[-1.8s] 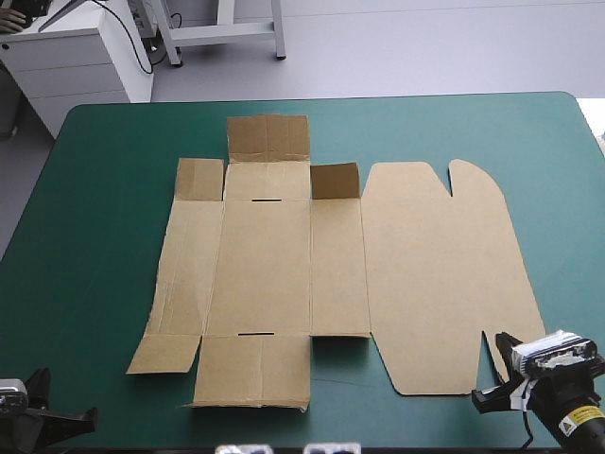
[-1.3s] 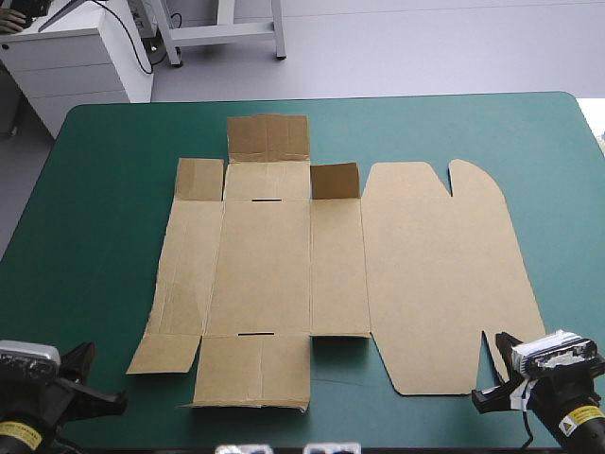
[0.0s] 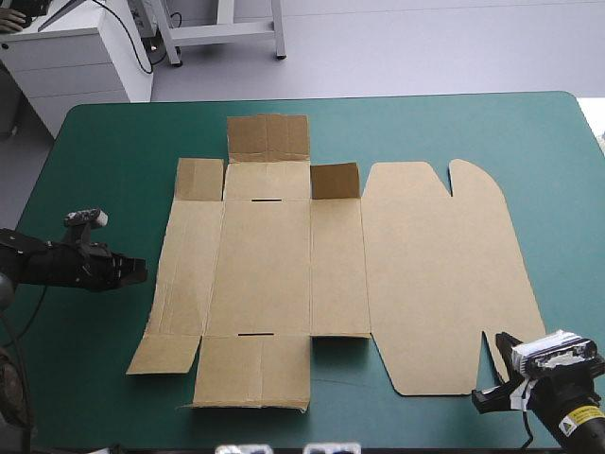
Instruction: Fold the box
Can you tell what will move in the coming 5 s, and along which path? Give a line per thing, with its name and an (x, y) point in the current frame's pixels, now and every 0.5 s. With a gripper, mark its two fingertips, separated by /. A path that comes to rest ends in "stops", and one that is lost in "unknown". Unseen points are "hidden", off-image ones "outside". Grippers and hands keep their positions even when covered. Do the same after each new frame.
brown cardboard box: (340, 270) (340, 270) (340, 270) (341, 270) (344, 270) (353, 270) (350, 280) (345, 286) (333, 296) (312, 306) (310, 310)
left gripper: (147, 270)/(147, 276) (169, 279)/(163, 287) (173, 275)/(166, 287) (189, 272)/(178, 286) (212, 271)/(197, 283) (214, 273)/(210, 278) (212, 264)/(208, 267) (209, 225)/(203, 226) (240, 160)/(235, 156) (265, 168)/(265, 136) (265, 190)/(269, 164)

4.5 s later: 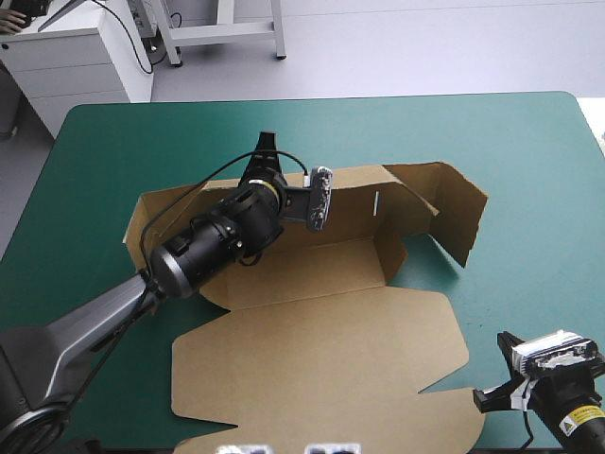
brown cardboard box: (310, 306) (310, 310) (306, 312) (306, 312) (306, 312) (306, 312) (298, 312) stops
left gripper: (268, 170)/(268, 135) (265, 192)/(269, 167) (265, 193)/(269, 168) (265, 193)/(269, 168) (265, 193)/(269, 168) (266, 192)/(270, 168) (263, 189)/(266, 165) stops
right gripper: (498, 336)/(505, 332) (500, 331)/(507, 328) (517, 315)/(524, 311) (505, 229)/(511, 226) (457, 178)/(462, 174) (434, 180)/(439, 177) (430, 208)/(434, 204) (418, 233)/(421, 230) (407, 245)/(411, 241) (394, 252)/(397, 246) (380, 246)/(384, 240)

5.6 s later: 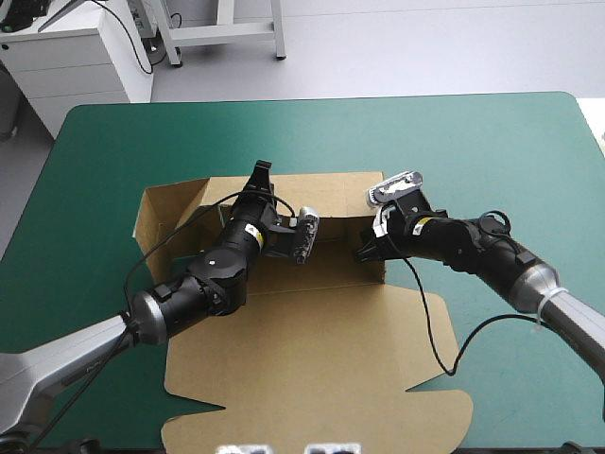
brown cardboard box: (298, 312) (300, 310) (304, 309) (307, 309) (320, 312) (346, 302) (368, 289) (363, 290) (359, 292) (358, 302) (356, 306)
left gripper: (261, 187)/(264, 163) (263, 187)/(265, 163) (273, 181)/(264, 170) (268, 188)/(243, 184) (221, 176)/(174, 156) (153, 171)/(89, 149) (153, 186)/(100, 172) (164, 216)/(158, 213) (161, 254)/(155, 251) (155, 262)/(150, 260) (153, 266)/(147, 263)
right gripper: (362, 236)/(369, 231) (368, 232)/(381, 225) (371, 229)/(380, 225) (372, 228)/(380, 224) (376, 223)/(385, 219) (398, 196)/(406, 193) (412, 172)/(421, 169) (404, 174)/(412, 171) (397, 184)/(407, 181) (392, 197)/(405, 194) (391, 198)/(417, 190)

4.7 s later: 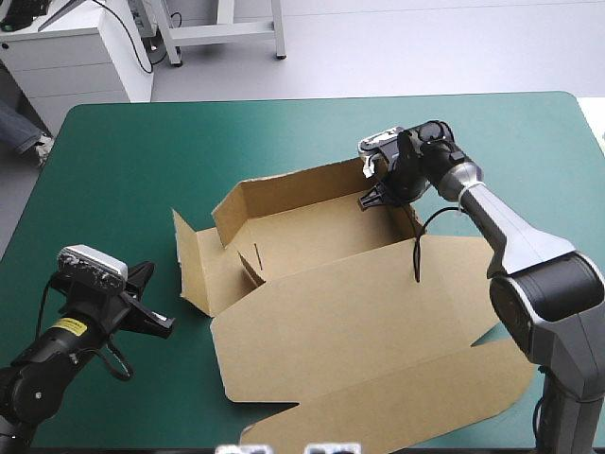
brown cardboard box: (357, 306) (355, 306) (355, 305) (355, 305) (355, 305) (356, 305) (362, 300) (368, 295) (371, 260) (371, 241) (371, 221)
left gripper: (153, 266)/(147, 263) (152, 266)/(147, 263) (152, 266)/(147, 263) (152, 266)/(147, 263) (153, 266)/(147, 263) (153, 267)/(147, 264) (152, 264)/(146, 262) (150, 262)/(145, 259) (157, 261)/(152, 258) (158, 252)/(153, 249) (159, 244)/(154, 241)
right gripper: (389, 202)/(405, 199) (392, 196)/(425, 184) (400, 177)/(432, 170) (408, 158)/(439, 156) (404, 190)/(435, 181) (399, 221)/(431, 206) (405, 207)/(426, 197) (411, 193)/(422, 189) (435, 162)/(444, 158) (454, 149)/(464, 145) (474, 136)/(483, 132)

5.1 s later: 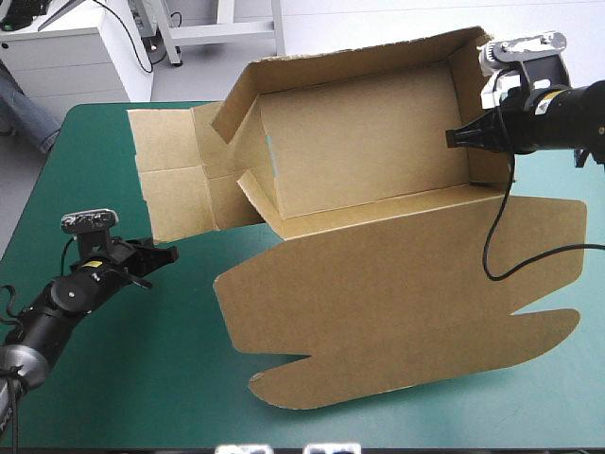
brown cardboard box: (371, 216) (372, 219) (384, 225) (397, 232) (404, 235) (405, 235) (402, 236) (394, 238) (374, 252) (368, 260) (370, 265)
left gripper: (159, 241)/(154, 238) (193, 228)/(190, 224) (235, 200)/(234, 195) (252, 186)/(251, 181) (255, 184)/(254, 178) (254, 177)/(253, 171) (249, 177)/(248, 170) (268, 172)/(255, 182) (261, 173)/(248, 184) (246, 184)/(235, 193) (239, 195)/(230, 199)
right gripper: (479, 132)/(489, 129) (479, 133)/(488, 129) (474, 136)/(484, 132) (468, 141)/(477, 137) (465, 143)/(475, 139) (466, 144)/(475, 140) (462, 144)/(472, 140) (454, 147)/(463, 143) (428, 154)/(438, 150) (417, 158)/(427, 154) (408, 164)/(418, 160)

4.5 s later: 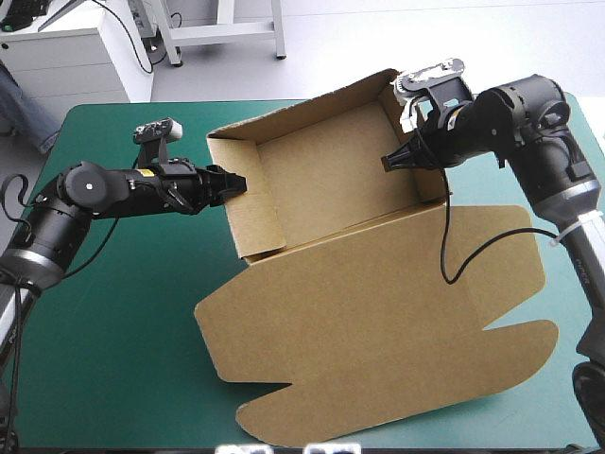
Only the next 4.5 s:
brown cardboard box: (368, 260) (369, 266) (346, 286) (346, 290) (347, 294) stops
left gripper: (246, 184)/(234, 193) (239, 195)/(230, 199) (239, 196)/(230, 198) (251, 198)/(234, 199) (263, 201)/(237, 200) (275, 203)/(241, 201) (258, 167)/(226, 166) (186, 119)/(171, 116) (135, 198)/(128, 194) (118, 312)/(110, 308)
right gripper: (417, 158)/(426, 154) (408, 164)/(417, 161) (396, 180)/(406, 178) (391, 182)/(409, 177) (385, 184)/(413, 177) (380, 185)/(416, 176) (393, 164)/(427, 155) (442, 145)/(468, 138) (474, 184)/(490, 178) (442, 197)/(456, 192)

